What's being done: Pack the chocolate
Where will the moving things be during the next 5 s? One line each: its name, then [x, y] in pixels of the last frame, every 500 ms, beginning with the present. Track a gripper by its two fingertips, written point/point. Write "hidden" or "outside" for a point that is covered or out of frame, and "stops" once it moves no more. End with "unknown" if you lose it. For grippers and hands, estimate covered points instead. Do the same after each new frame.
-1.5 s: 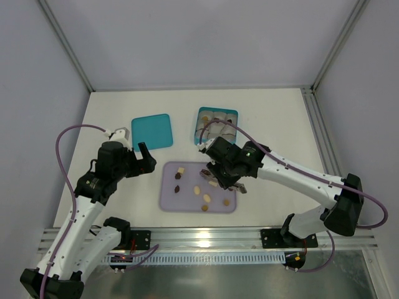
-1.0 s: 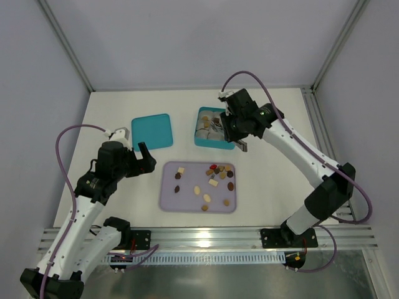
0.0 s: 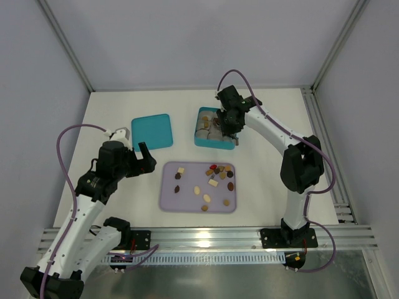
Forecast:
metal tongs: [226, 131] [226, 132] [226, 132] [226, 132] [226, 132] [224, 150] [226, 174] [233, 188] [232, 190] [232, 191] [233, 174]
white rectangular chocolate: [213, 183] [213, 183] [213, 183] [213, 183] [213, 183] [213, 183] [213, 183] [213, 183] [213, 183] [214, 181] [216, 163]
robot's right gripper: [224, 135]/[228, 134] [225, 136]/[230, 135] [224, 135]/[229, 134] [224, 136]/[229, 134] [223, 136]/[230, 134] [220, 139]/[227, 136] [224, 182]/[231, 178] [228, 192]/[236, 187] [230, 195]/[237, 190] [230, 194]/[235, 191] [228, 182]/[232, 179]

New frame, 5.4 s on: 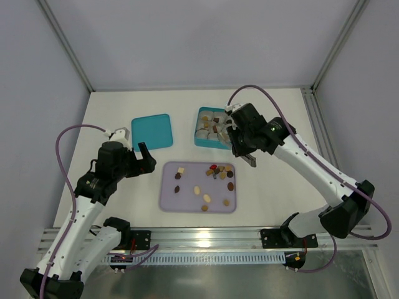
metal tongs: [238, 148] [237, 139] [237, 133] [236, 134] [237, 132] [235, 144] [231, 175] [234, 181] stops
white rectangular chocolate: [223, 135] [226, 128] [228, 125] [228, 127] [228, 130] stops
robot's right gripper: [234, 152]/[239, 150] [238, 137]/[243, 136] [235, 136]/[240, 135] [235, 137]/[240, 135] [234, 137]/[241, 136] [232, 136]/[240, 134] [229, 183]/[236, 179] stops

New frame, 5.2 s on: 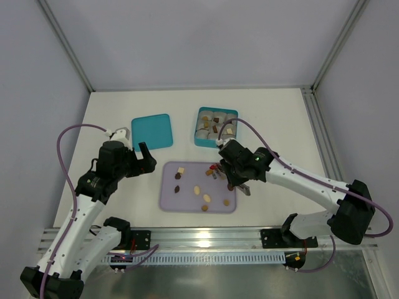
metal tongs: [233, 180] [234, 157] [220, 137] [217, 139] [216, 139] [215, 138] [214, 134] [225, 141] [239, 156] [240, 175] [239, 182]
dark square chocolate: [219, 168] [218, 144] [207, 129] [203, 132] [202, 132] [201, 135] stops
robot's right gripper: [230, 182]/[235, 180] [231, 162]/[236, 160] [218, 140]/[223, 139] [216, 143]/[220, 142] [214, 142]/[219, 141] [213, 142]/[218, 140] [211, 140]/[218, 138] [214, 134]/[221, 132] [235, 157]/[242, 155] [236, 183]/[243, 181] [236, 186]/[243, 183]

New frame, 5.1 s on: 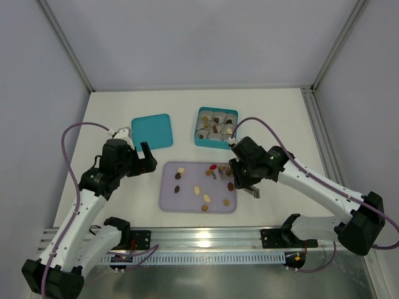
metal tongs: [239, 183] [238, 185] [238, 186] [236, 172] [231, 141] [226, 138] stops
round caramel chocolate: [223, 176] [223, 176] [223, 174] [221, 161] [218, 131] stops
robot's right gripper: [236, 186]/[243, 183] [235, 188]/[243, 185] [235, 188]/[241, 186] [232, 176]/[238, 174] [229, 144]/[235, 143] [222, 141]/[227, 140] stops

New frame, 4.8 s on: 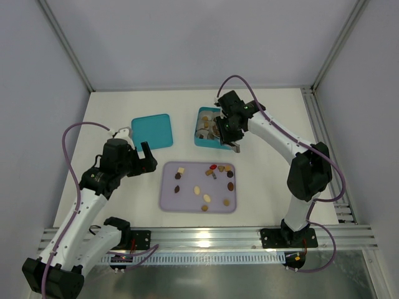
metal tongs: [225, 140] [224, 139] [225, 137] [226, 137] [226, 137] [233, 134] [244, 154] [249, 187] [247, 202] [246, 205] [245, 208]
robot's right gripper: [222, 144]/[228, 142] [221, 144]/[228, 142] [222, 143]/[229, 141] [224, 142]/[230, 141] [223, 142]/[231, 141] [226, 137]/[233, 135] [244, 154]/[252, 152] [242, 195]/[250, 192] [243, 207]/[251, 204] [242, 209]/[250, 206] [242, 212]/[250, 209]

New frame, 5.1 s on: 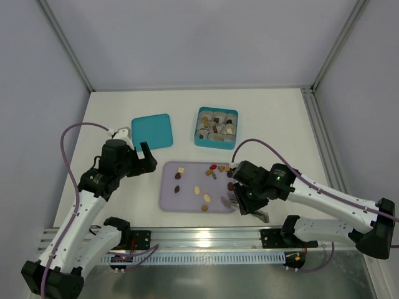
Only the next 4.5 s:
metal tongs: [245, 208] [242, 200] [237, 182] [237, 148] [238, 136] [239, 139] stops
round caramel chocolate: [226, 202] [224, 192] [222, 172] [225, 139] [227, 128] [229, 132] [229, 135] stops
robot's right gripper: [242, 213]/[249, 209] [243, 210]/[248, 208] [234, 187]/[239, 185] [235, 141]/[240, 140] [235, 138]/[240, 137] [236, 143]/[241, 142] stops

